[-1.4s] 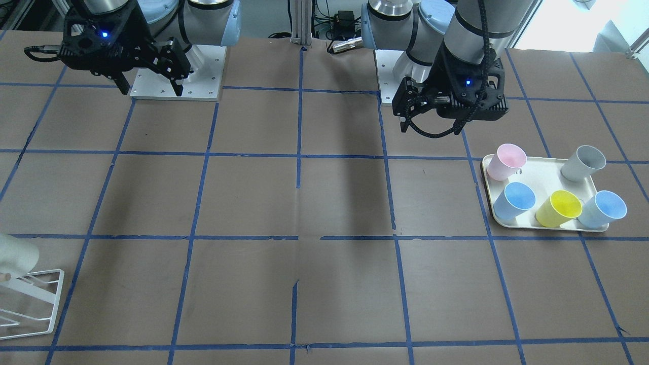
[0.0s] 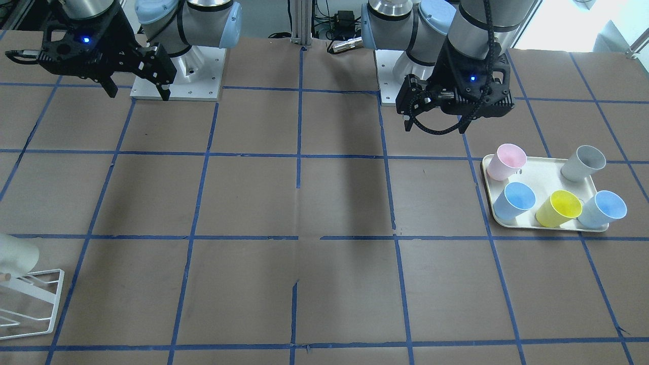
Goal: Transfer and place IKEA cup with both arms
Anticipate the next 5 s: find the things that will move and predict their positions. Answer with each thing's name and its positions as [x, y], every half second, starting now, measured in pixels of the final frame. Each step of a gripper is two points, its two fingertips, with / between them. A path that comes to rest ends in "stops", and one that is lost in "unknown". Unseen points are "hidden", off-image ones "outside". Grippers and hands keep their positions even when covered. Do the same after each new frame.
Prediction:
white plastic cup: [12, 254] [12, 254] [12, 254] [12, 254] [12, 254] [12, 254] [12, 254] [12, 254] [7, 254] [2, 254] [9, 222]
robot's right gripper: [166, 97]/[118, 94] [122, 111]/[73, 109] [66, 151]/[13, 154] [25, 189]/outside [14, 222]/outside [17, 239]/outside [22, 245]/outside [21, 246]/outside [15, 248]/outside [3, 246]/outside outside

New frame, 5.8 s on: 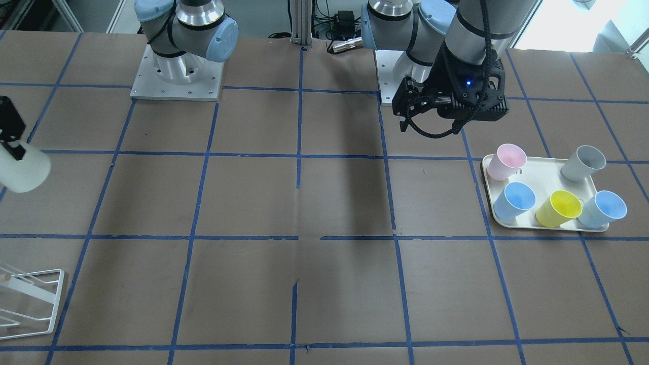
white plastic cup: [20, 167] [134, 154] [221, 139] [259, 120] [297, 102] [323, 90] [324, 94] stops
robot's left gripper: [452, 131]/[405, 129] [438, 125]/[396, 119] [428, 127]/[400, 114] [403, 134]/[390, 123] [371, 137]/[371, 127] [359, 128]/[360, 113] [361, 125]/[360, 100] [351, 123]/[353, 96] [341, 121]/[346, 94] [334, 118]/[338, 93] [330, 115]/[334, 95]
robot's right gripper: [19, 157]/outside [150, 155]/[114, 152] [254, 126]/[224, 129] [297, 98]/[277, 106] [309, 93]/[300, 101] [312, 96]/[306, 102] [312, 107]/[307, 110] [315, 105]/[310, 106] stops

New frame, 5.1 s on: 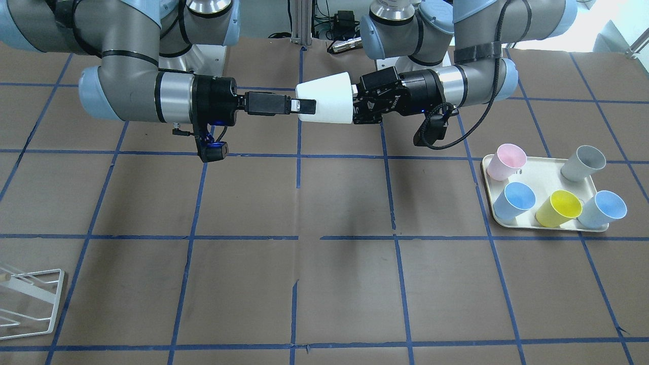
white plastic cup: [327, 98] [328, 100] [328, 97] [328, 93] [346, 108] [375, 121] [428, 132] [490, 129] [551, 125] [555, 139] [548, 149]
robot's left gripper: [330, 115]/[333, 97] [330, 110]/[330, 107] [329, 108]/[330, 107] [331, 106]/[331, 105] [336, 109]/[335, 108] [390, 130]/[389, 130] [468, 132]/[467, 132] [527, 116]/[526, 116] [565, 127]/[564, 127] [571, 141]/[569, 141] [561, 151]/[560, 151]
robot's right gripper: [316, 106]/[311, 106] [316, 106]/[311, 106] [314, 107]/[309, 107] [291, 117]/[289, 115] [214, 151]/[219, 142] [180, 133]/[164, 124] [168, 110]/[131, 99] [186, 113]/[141, 105] stops

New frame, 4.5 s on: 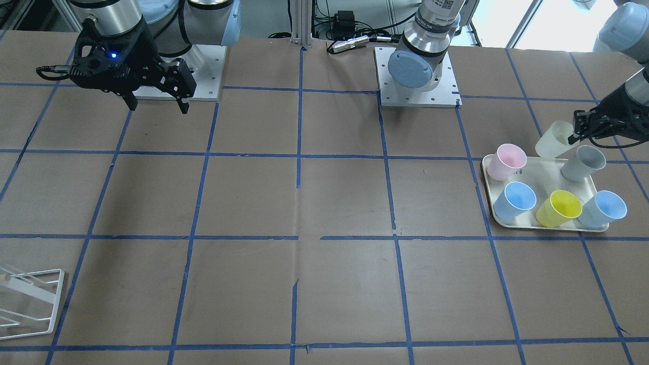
white plastic cup: [556, 140] [547, 150] [546, 154] [545, 158] stops
robot's left gripper: [570, 142]/[569, 142] [561, 152]/[560, 151] [560, 158]/[559, 158] [557, 160]/[556, 160] [556, 161]/[555, 161] [557, 164]/[556, 164] [563, 166]/[550, 162] [574, 164]/[546, 155] [573, 156]/[541, 147] [572, 133]/[529, 125] [511, 118]/[465, 119]

